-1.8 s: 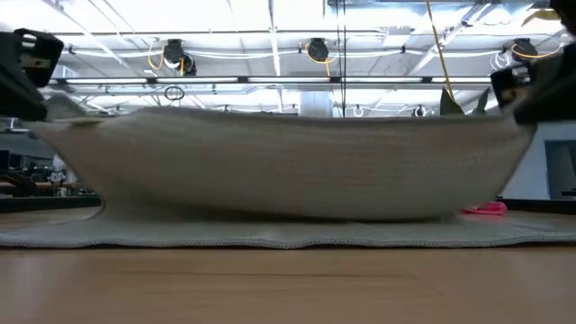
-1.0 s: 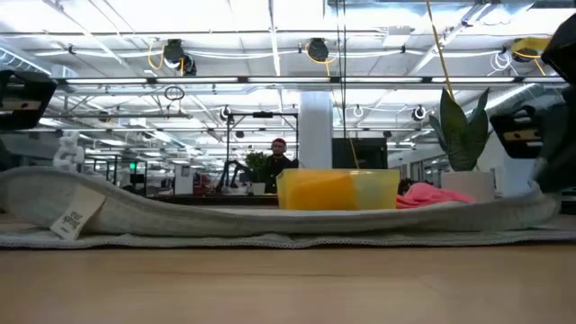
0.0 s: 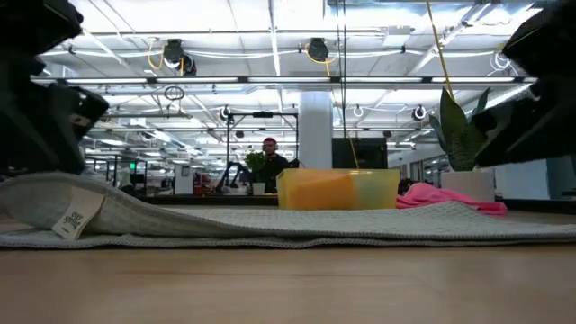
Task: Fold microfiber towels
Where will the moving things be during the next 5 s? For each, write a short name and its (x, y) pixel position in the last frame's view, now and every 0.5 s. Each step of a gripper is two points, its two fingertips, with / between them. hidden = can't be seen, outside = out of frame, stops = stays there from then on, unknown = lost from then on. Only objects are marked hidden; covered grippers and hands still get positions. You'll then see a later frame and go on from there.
gray waffle microfiber towel: (281, 223) (281, 223) (280, 224) (279, 227) (279, 228) (273, 230) (245, 236) (232, 239) (232, 240) (243, 240) (252, 239)
robot's left gripper: (75, 169)/(48, 167) (1, 197)/outside (77, 202)/(49, 205) (40, 185)/outside (98, 222)/(85, 226) (166, 153)/(158, 148) (124, 238)/(112, 239) (142, 165)/(130, 160) (129, 210)/(123, 209) (197, 167)/(194, 162) (162, 234)/(155, 235)
robot's right gripper: (512, 150)/(484, 156) (499, 205)/(477, 204) (495, 195)/(473, 196) (477, 185)/(459, 187) (470, 220)/(468, 220) (436, 151)/(435, 152) (413, 163)/(413, 162) (420, 148)/(415, 156) (465, 223)/(463, 224) (411, 165)/(411, 166) (408, 209)/(409, 209)

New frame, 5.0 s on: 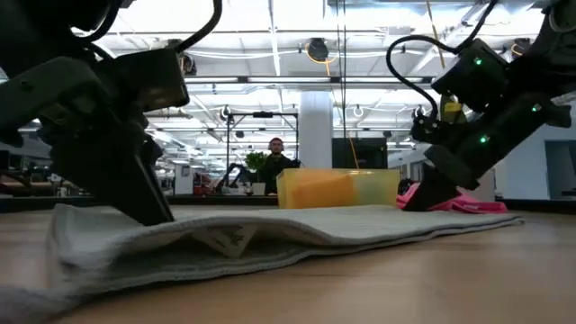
gray waffle microfiber towel: (252, 239) (239, 240) (188, 245) (141, 247) (125, 247) (116, 247) (117, 245) (123, 240) (157, 239) stops
robot's left gripper: (162, 234)/(155, 235) (173, 183)/(169, 178) (112, 241)/(102, 240) (57, 204)/(44, 200) (201, 181)/(205, 183) (220, 215)/(225, 216) (157, 194)/(162, 200) (146, 169)/(147, 169) (113, 205)/(114, 204) outside outside
robot's right gripper: (408, 209)/(409, 209) (403, 175)/(403, 175) (386, 219)/(386, 219) (266, 210)/(266, 210) (271, 154)/(271, 154) (351, 124)/(351, 124) (351, 117)/(351, 117) (236, 169)/(237, 169) (267, 218)/(268, 218) (271, 212)/(267, 209) (278, 207)/(268, 201)

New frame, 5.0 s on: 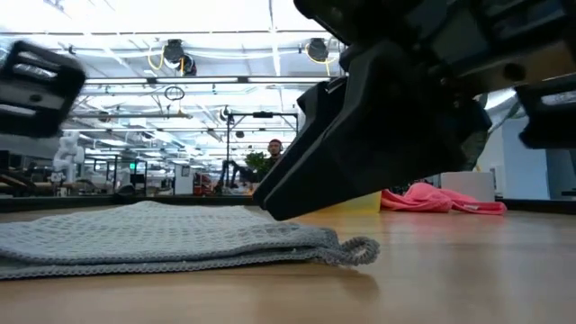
gray waffle microfiber towel: (157, 239) (157, 239) (156, 239) (148, 239) (148, 239) (145, 241) (151, 192) (151, 157) (165, 207) (176, 207) (176, 207)
robot's left gripper: outside outside outside outside outside outside outside outside (11, 118)/(1, 116) (65, 105)/(51, 104) (120, 194)/(91, 204)
robot's right gripper: (278, 207)/(268, 201) (288, 216)/(276, 208) (366, 209)/(329, 193) (331, 261)/(282, 214) (387, 268)/(300, 186) (305, 270)/(265, 224) (324, 191)/(317, 186) (266, 66)/(266, 67) (261, 144)/(261, 145) (269, 142)/(269, 142) (271, 143)/(270, 143)

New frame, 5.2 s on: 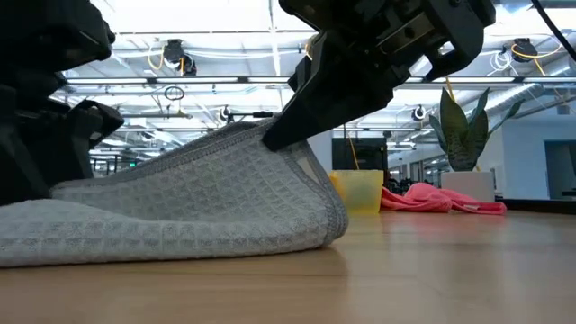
gray waffle microfiber towel: (176, 207) (153, 171) (140, 153) (155, 163) (170, 174) (167, 170) (152, 155) (140, 148) (140, 168) (140, 203) (140, 221)
robot's left gripper: (92, 211)/(47, 218) outside outside (126, 29)/(122, 25) (148, 70)/(147, 68) (149, 76)/(149, 75) (118, 69)/(117, 68) outside outside outside outside
robot's right gripper: (271, 142)/(270, 143) (282, 96)/(281, 96) (330, 95)/(295, 103) (327, 37)/(282, 60) (379, 74)/(325, 98) (327, 120)/(313, 145) (304, 115)/(303, 116) (273, 2)/(272, 5) (253, 15)/(252, 17) (244, 147)/(244, 148) (254, 173)/(254, 174)

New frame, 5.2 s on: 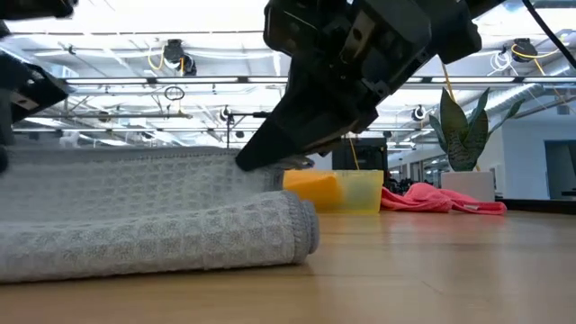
gray waffle microfiber towel: (140, 221) (140, 221) (138, 215) (137, 209) (135, 205) (140, 237) (145, 238) (148, 233) (158, 230) (171, 242) (173, 242)
robot's left gripper: outside (33, 186)/(29, 186) outside (2, 155)/outside outside (34, 155)/(14, 147) (49, 122)/(23, 107) (41, 233)/(22, 236) (85, 207)/(75, 209) (88, 218)/(78, 220) (105, 207)/(97, 210)
robot's right gripper: (247, 164)/(247, 165) (252, 176)/(252, 177) (239, 61)/(238, 63) (249, 163)/(249, 163) (240, 154)/(241, 154) (248, 185)/(250, 186) (239, 103)/(239, 118) (289, 213)/(289, 213) (277, 227)/(277, 227) (303, 109)/(299, 112) (257, 200)/(260, 200)

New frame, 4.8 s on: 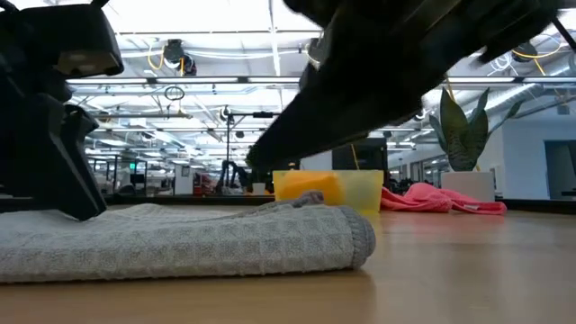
gray waffle microfiber towel: (171, 242) (182, 240) (207, 234) (207, 234) (207, 224) (212, 192) (222, 172) (225, 180) (223, 182) (223, 185) (224, 187)
robot's left gripper: (98, 212)/(88, 214) (107, 201)/(97, 204) (148, 167)/(140, 167) (162, 226)/(157, 231) (152, 183)/(144, 183) (162, 190)/(157, 192) (173, 106)/(155, 100) (188, 82)/(107, 30) (137, 129)/(47, 65) (158, 149)/(117, 119) (126, 144)/(123, 142)
robot's right gripper: (261, 149)/(258, 155) (287, 226)/(288, 224) (279, 147)/(275, 149) (276, 246)/(251, 215) (261, 247)/(259, 244) (274, 118)/(273, 118) (267, 123)/(267, 123) (263, 129)/(263, 130) (261, 132)/(261, 132) (260, 134)/(260, 134) (275, 128)/(271, 130)

